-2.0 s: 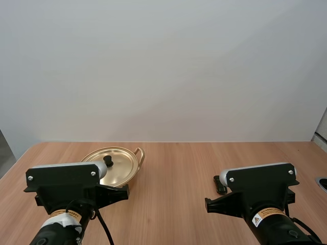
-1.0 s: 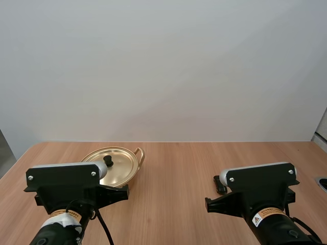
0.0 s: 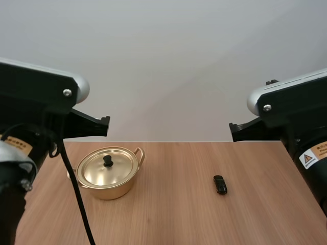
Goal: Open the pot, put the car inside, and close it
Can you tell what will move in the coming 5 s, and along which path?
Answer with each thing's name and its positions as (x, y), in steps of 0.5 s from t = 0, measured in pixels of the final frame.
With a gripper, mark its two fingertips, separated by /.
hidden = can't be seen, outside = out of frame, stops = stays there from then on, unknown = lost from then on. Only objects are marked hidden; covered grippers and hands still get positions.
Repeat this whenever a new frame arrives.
gold pot lid with black knob: (108, 167) (108, 167) (108, 167) (108, 167) (108, 167) (108, 167) (106, 122) (104, 77) (102, 32) stops
robot's left gripper: (63, 86)/(63, 86) (69, 86)/(69, 86) (92, 124)/(92, 124) (95, 138)/(111, 143) (97, 154)/(114, 158) (98, 156)/(114, 160) (104, 146)/(112, 148) (94, 43)/(107, 47) (92, 19)/(106, 23) stops
robot's right gripper: (273, 86)/(273, 86) (256, 121)/(256, 121) (255, 128)/(255, 128) (254, 130)/(254, 130) (253, 132)/(253, 132) (255, 132)/(255, 132) (255, 134)/(255, 134) (239, 137)/(239, 137) (227, 153)/(235, 149) (212, 180)/(230, 172) (213, 183)/(228, 177)

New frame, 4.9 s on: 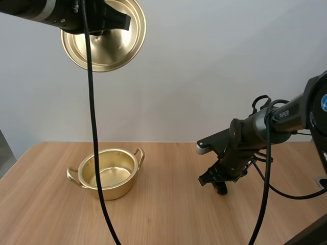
gold pot lid with black knob: (104, 30) (104, 30) (103, 20) (100, 9) (94, 0) (91, 0) (88, 0) (88, 0) (93, 36) (100, 80) (102, 110)
black toy car: (220, 185) (220, 184) (213, 158) (188, 141) (148, 144) (122, 158) (109, 164) (111, 173) (113, 176) (113, 177) hidden
robot's left gripper: (93, 18)/(107, 22) (94, 18)/(107, 22) (92, 12)/(107, 14) outside outside outside outside outside outside (91, 63)/(104, 66) (103, 129)/(113, 130)
robot's right gripper: (213, 182)/(228, 176) (215, 187)/(225, 182) (215, 171)/(224, 165) (188, 142)/(197, 134) (128, 140)/(136, 130) (119, 163)/(125, 153) (112, 170)/(117, 160) (108, 177)/(115, 163) (122, 139)/(122, 138) (187, 83)/(187, 83) (221, 70)/(221, 70)

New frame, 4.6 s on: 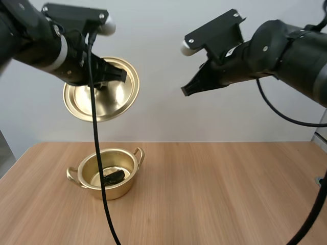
gold pot lid with black knob: (101, 89) (102, 116) (104, 142) (105, 168) stops
robot's left gripper: (94, 80)/(106, 82) (103, 131)/(113, 132) (99, 144)/(108, 146) (100, 157)/(109, 158) (103, 157)/(111, 159) (102, 157)/(111, 159) (102, 159)/(111, 161) (94, 150)/(116, 154) (82, 113)/(110, 118) (79, 140)/(110, 144) (91, 156)/(109, 161)
robot's right gripper: (202, 75)/(202, 75) (221, 70)/(221, 70) (221, 71)/(221, 71) (221, 71)/(221, 71) (221, 71)/(221, 71) (221, 71)/(221, 71) (221, 74)/(221, 74) (220, 76)/(220, 76) (220, 89)/(220, 89) (224, 126)/(224, 126) (228, 153)/(228, 153)

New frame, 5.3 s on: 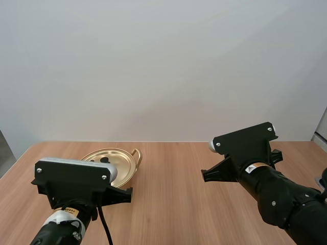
robot's left gripper: (94, 165)/(110, 167) (101, 172)/(116, 173) (107, 171)/(122, 171) (104, 170)/(119, 170) (104, 170)/(119, 170) (111, 174)/(111, 174) (108, 171)/(108, 171) stops
robot's right gripper: (228, 153)/(228, 153) (228, 154)/(228, 154) (228, 153)/(228, 153) (225, 158)/(225, 158) (226, 168)/(226, 168) (229, 179)/(229, 179) (233, 179)/(233, 179) stops

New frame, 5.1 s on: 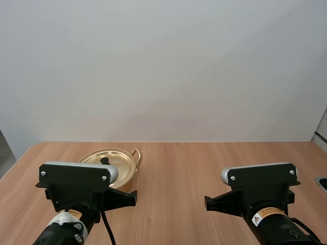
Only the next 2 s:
robot's left gripper: (108, 171)/(108, 171) (99, 173)/(99, 173) (97, 173)/(97, 173) (103, 172)/(103, 172) (102, 172)/(102, 172)

